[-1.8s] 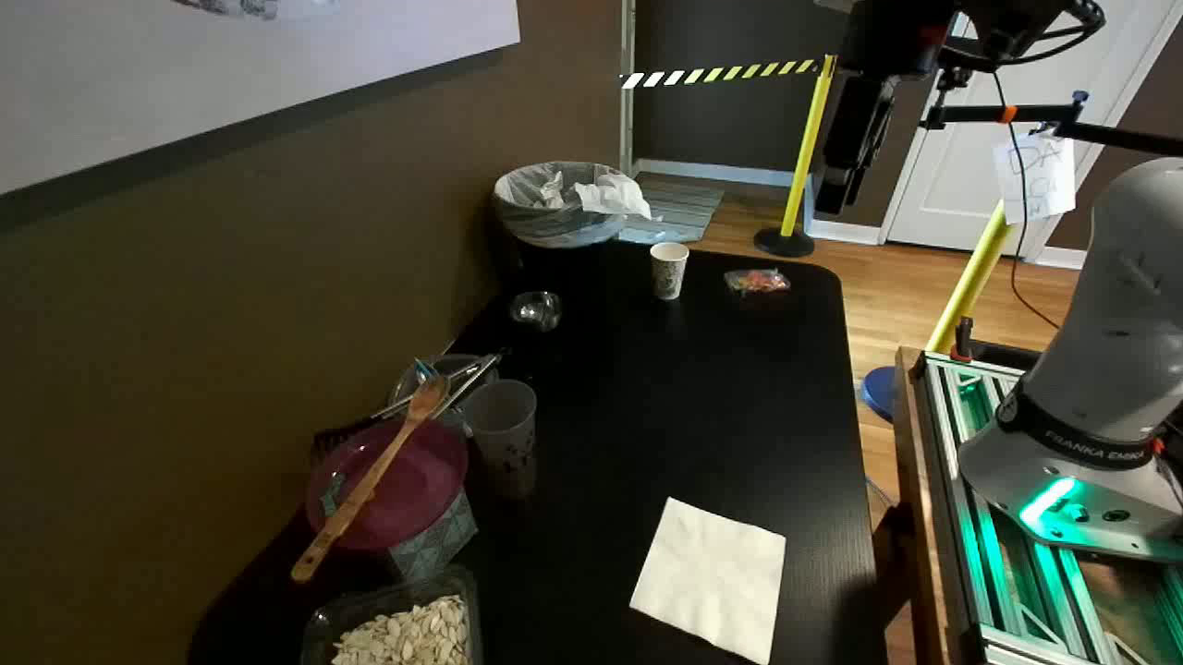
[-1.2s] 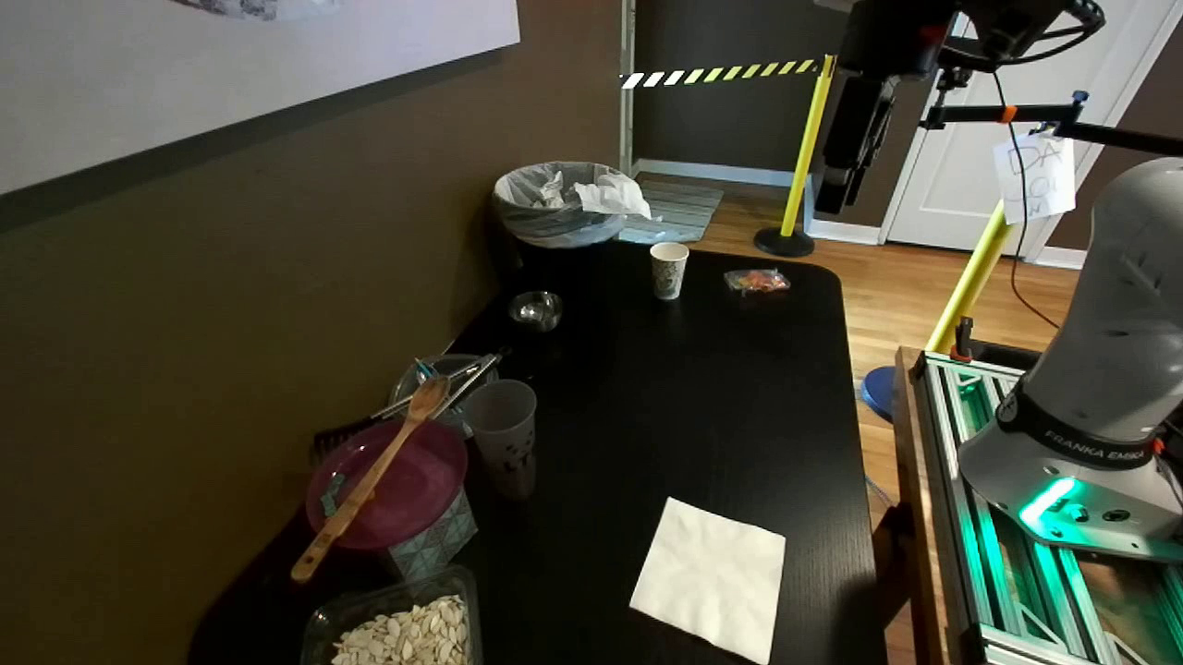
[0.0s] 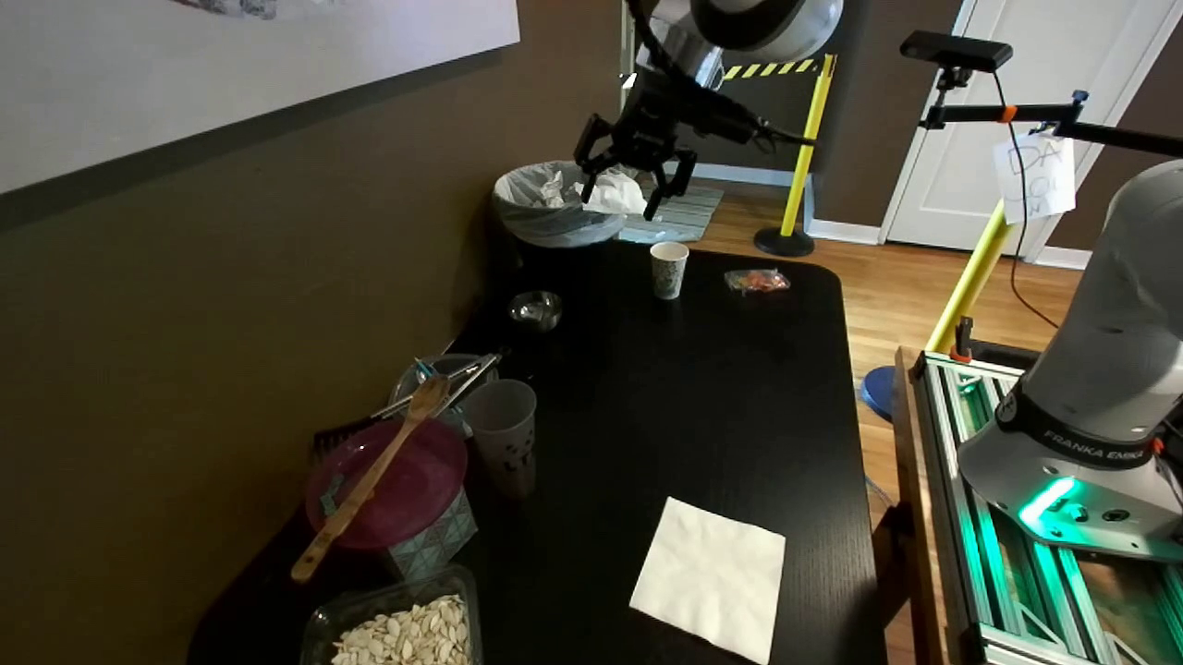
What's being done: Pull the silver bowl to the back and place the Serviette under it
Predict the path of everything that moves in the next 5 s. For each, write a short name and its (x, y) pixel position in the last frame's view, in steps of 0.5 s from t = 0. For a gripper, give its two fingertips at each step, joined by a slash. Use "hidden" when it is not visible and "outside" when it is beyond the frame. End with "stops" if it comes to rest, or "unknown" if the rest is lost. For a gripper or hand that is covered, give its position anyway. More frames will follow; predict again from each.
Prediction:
silver bowl: (536, 310) (536, 310) (536, 310) (536, 310) (536, 310) (536, 310) (535, 311) (534, 312) (529, 312) (547, 310) (595, 303)
gripper: (647, 217)/(589, 203) (624, 247)/(575, 228) (600, 277)/(555, 259) (590, 279)/(545, 262) (583, 280)/(541, 261) (578, 301)/(540, 284) (575, 313)/(540, 300) (565, 317)/(552, 313) (557, 317)/(556, 317) (576, 311)/(575, 310) (626, 298)/(624, 298)

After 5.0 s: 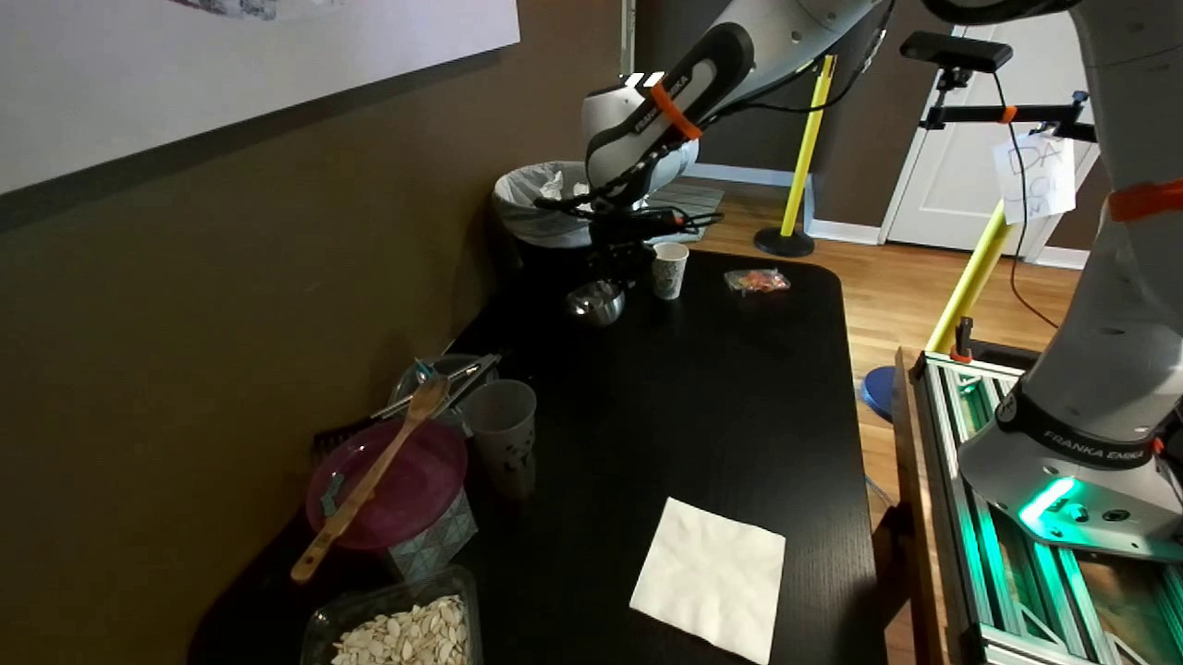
silver bowl: (595, 303) (612, 326) (627, 352) (629, 383) (606, 395) (612, 401) stops
gripper: (626, 298)/(624, 298) (635, 303)/(633, 304) (656, 333)/(655, 334) (643, 363)/(643, 364) (615, 379)/(615, 380) (617, 386)/(617, 387) (614, 391)/(611, 401) (657, 341)/(640, 362) (665, 340)/(627, 350) (665, 338)/(627, 348) (702, 355)/(663, 374)

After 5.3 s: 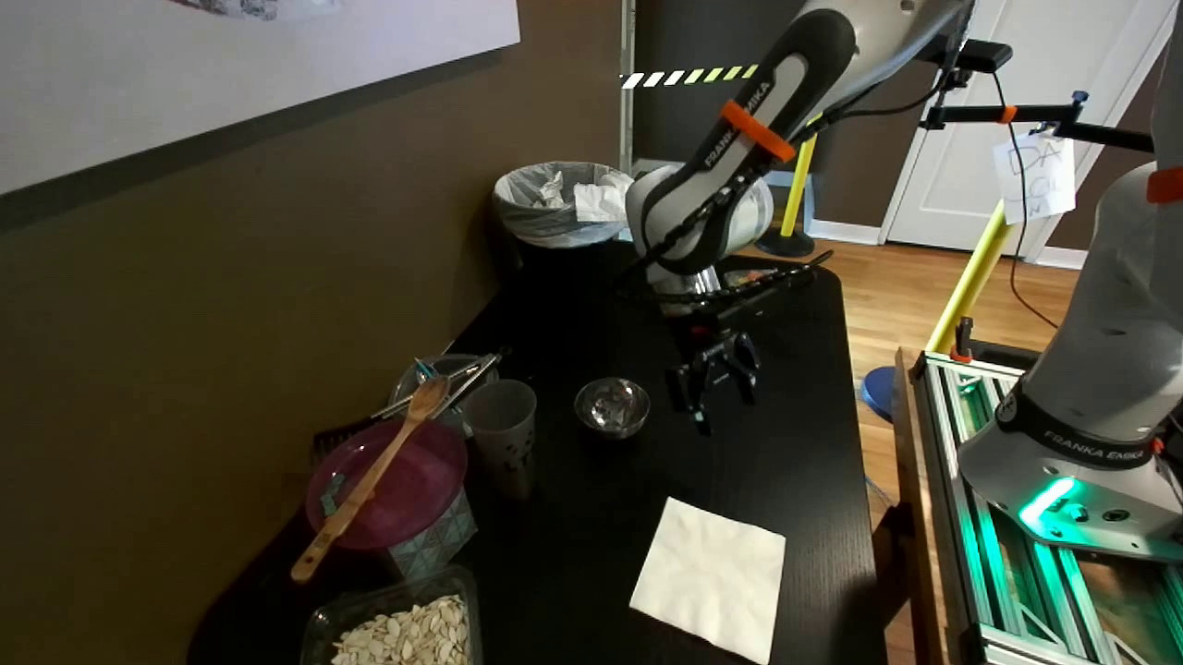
white serviette: (710, 578) (710, 578) (710, 578) (710, 578) (710, 578) (721, 575) (726, 574) (721, 564) (700, 532) (679, 501) (659, 477)
gripper: (749, 402)/(710, 430) (765, 464)/(724, 496) (748, 483)/(707, 516) (724, 511)/(677, 542) (711, 517)/(659, 545) (705, 535)/(672, 551) (695, 542)/(690, 545) (690, 530)/(687, 533) (656, 473)/(653, 475) (654, 469)/(651, 471) (634, 447)/(631, 449)

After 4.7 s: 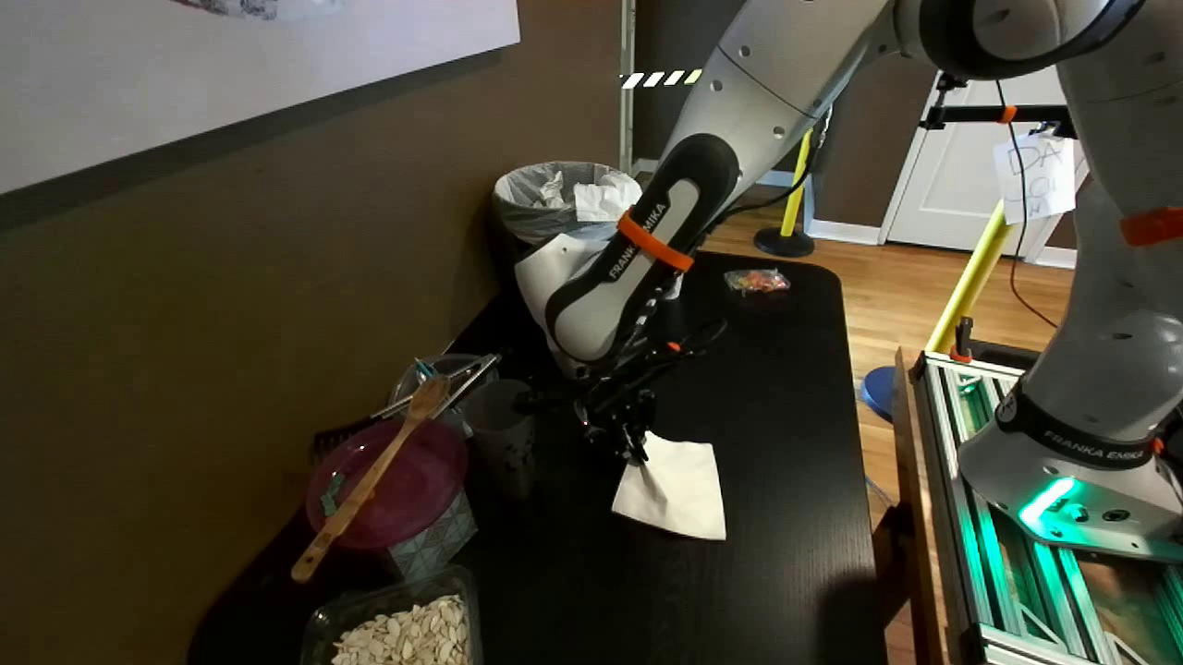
silver bowl: (610, 406) (605, 397) (600, 386) (595, 373) (593, 366) hidden hidden hidden (593, 366) stops
white serviette: (669, 486) (651, 470) (631, 453) (617, 435) (619, 423) (632, 428) (636, 435) (625, 438) stops
gripper: (643, 458)/(640, 460) (627, 443)/(624, 445) (607, 433)/(605, 436) (598, 412)/(595, 414) (597, 396)/(594, 398) (611, 410)/(609, 412) (612, 422)/(610, 425) (594, 407)/(579, 428) (615, 353)/(576, 375) (643, 326)/(598, 332) (644, 337)/(600, 331)

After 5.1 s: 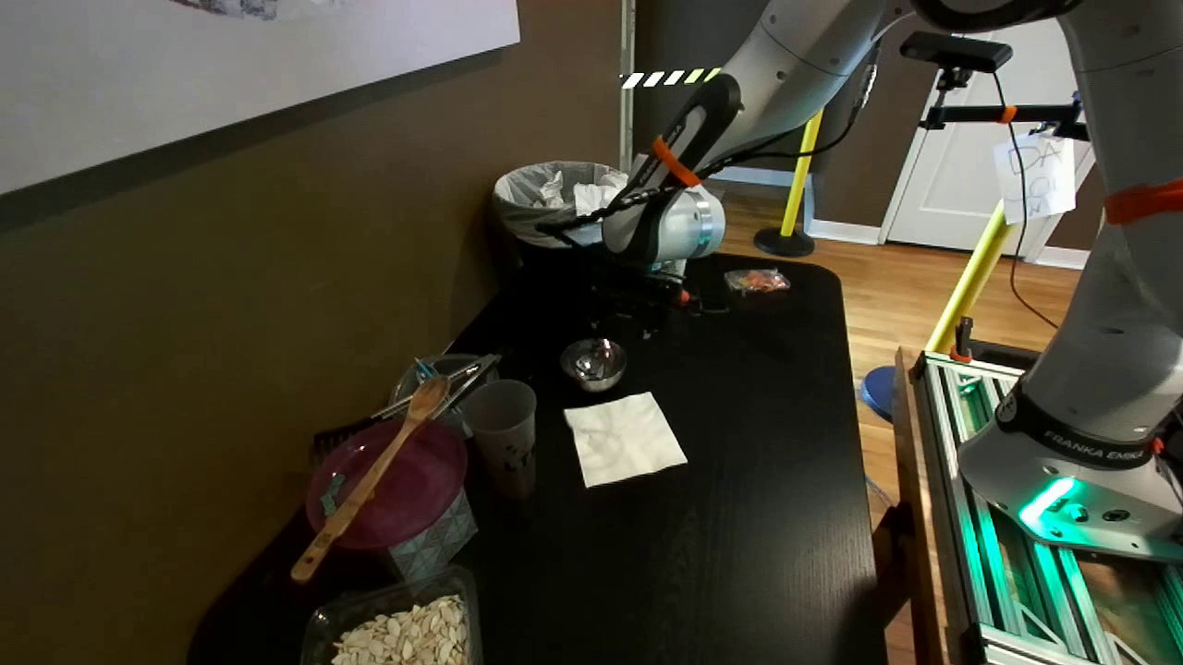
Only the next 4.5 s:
silver bowl: (593, 366) (585, 356) (579, 352) (589, 366) (610, 389) (618, 406) (623, 419) stops
gripper: (639, 345)/(599, 338) (624, 363)/(610, 360) (606, 352)/(605, 352) (622, 361)/(620, 362) (639, 377)/(638, 378) (641, 391)/(640, 393) (633, 393)/(633, 394) (628, 388)/(623, 399) (647, 376)/(631, 405) (645, 329)/(606, 351)

